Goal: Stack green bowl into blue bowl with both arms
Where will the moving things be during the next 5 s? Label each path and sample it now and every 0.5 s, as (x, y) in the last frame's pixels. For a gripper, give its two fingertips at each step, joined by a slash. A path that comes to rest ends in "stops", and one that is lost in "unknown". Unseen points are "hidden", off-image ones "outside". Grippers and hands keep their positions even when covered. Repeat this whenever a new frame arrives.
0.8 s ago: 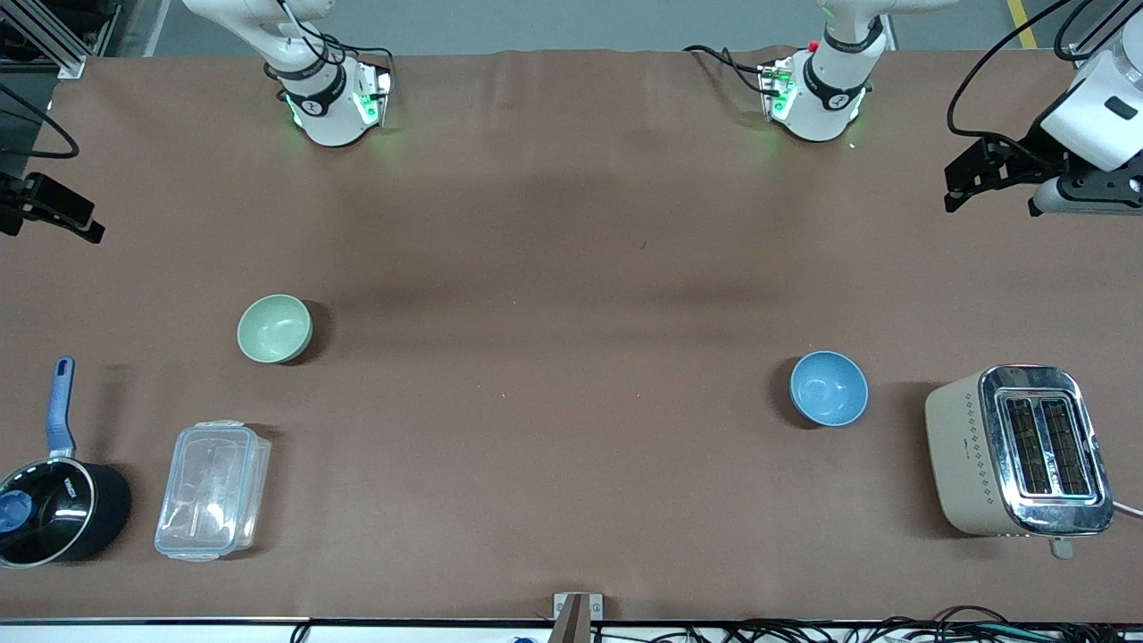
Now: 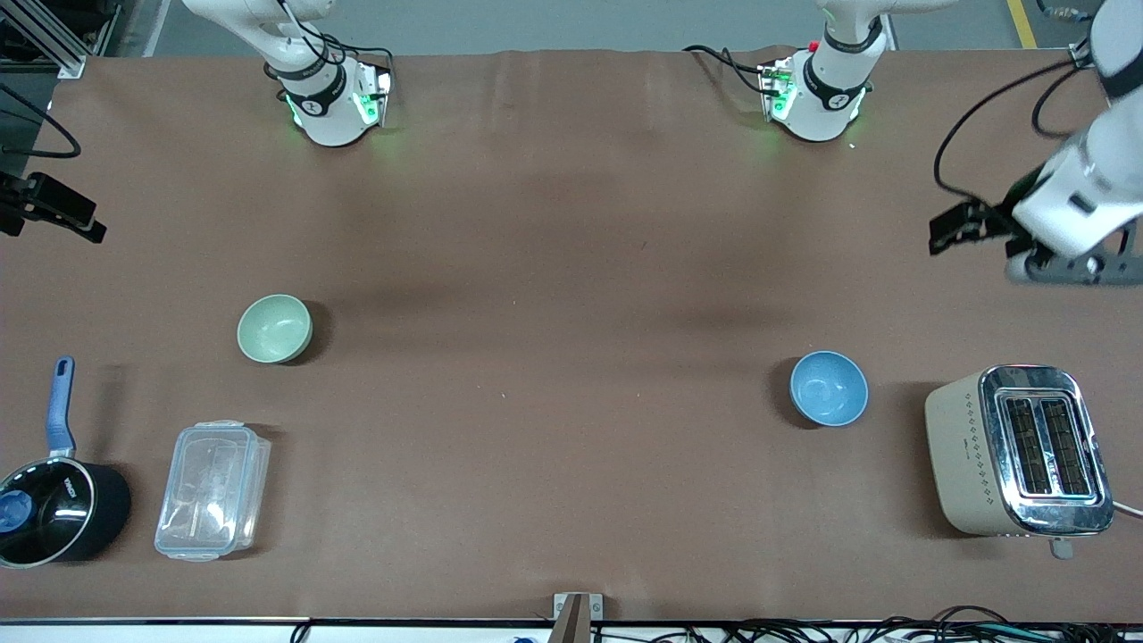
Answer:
green bowl: (275, 329) (275, 329) (275, 329) (275, 329) (275, 329) (275, 329) (278, 329) (281, 325) (287, 316) (408, 310) (528, 304)
blue bowl: (829, 388) (829, 388) (829, 388) (785, 380) (727, 370) (669, 360) (597, 339) (551, 325) stops
robot's left gripper: (934, 250)/(1004, 252) (879, 344)/(936, 345) (859, 383)/(903, 384) (851, 394)/(877, 394) (855, 397)/(858, 397) (727, 368)/(729, 368) (607, 319)/(610, 319) (580, 321)/(583, 320) (571, 343)/(601, 336) (706, 385)/(763, 372) (908, 334)/(984, 330)
robot's right gripper: (25, 230)/(101, 236) (27, 229)/(103, 235) (53, 247)/(125, 253) (165, 324)/(221, 324) (214, 326)/(263, 323) (233, 328)/(278, 324) (242, 327)/(273, 325) (250, 325)/(253, 325) (254, 322)/(256, 322) (372, 314)/(374, 314) (499, 303)/(501, 303)

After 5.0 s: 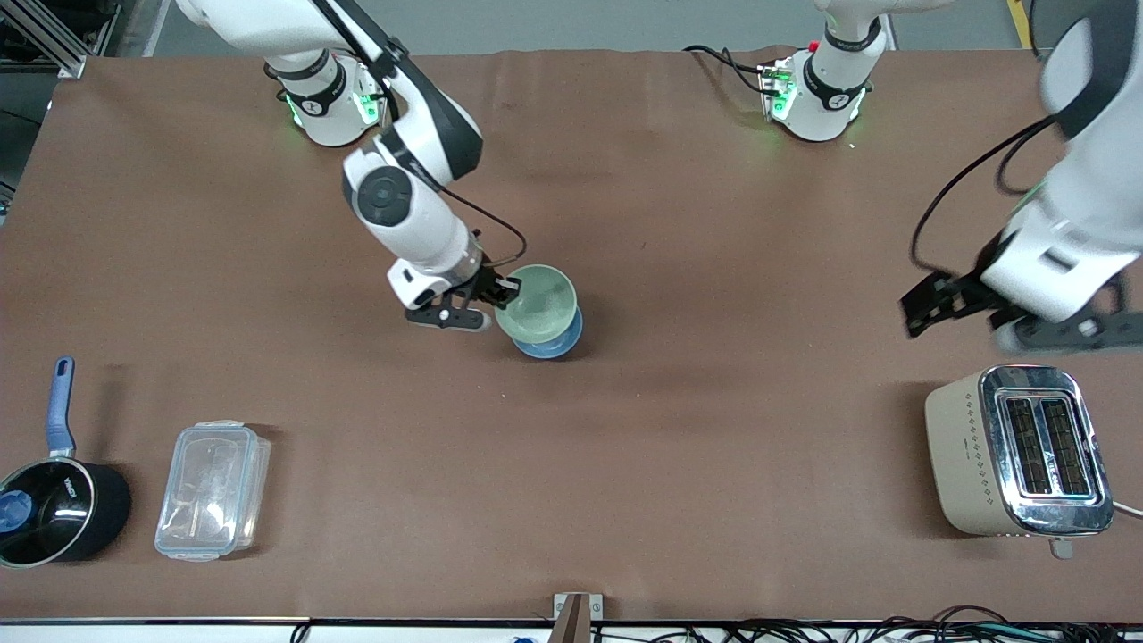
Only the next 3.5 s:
robot's left gripper: (915, 329)/(992, 324) (978, 234)/(1060, 231) (986, 203)/(1066, 199) (964, 206)/(1040, 205) (939, 203)/(1015, 205) (933, 202)/(1009, 204) stops
robot's right gripper: (501, 304)/(504, 304) (515, 310)/(517, 310) (513, 311)/(515, 312) (513, 314)/(515, 314) (507, 314)/(520, 315) (476, 312)/(524, 320) (275, 318)/(335, 334) (83, 252)/(151, 274)

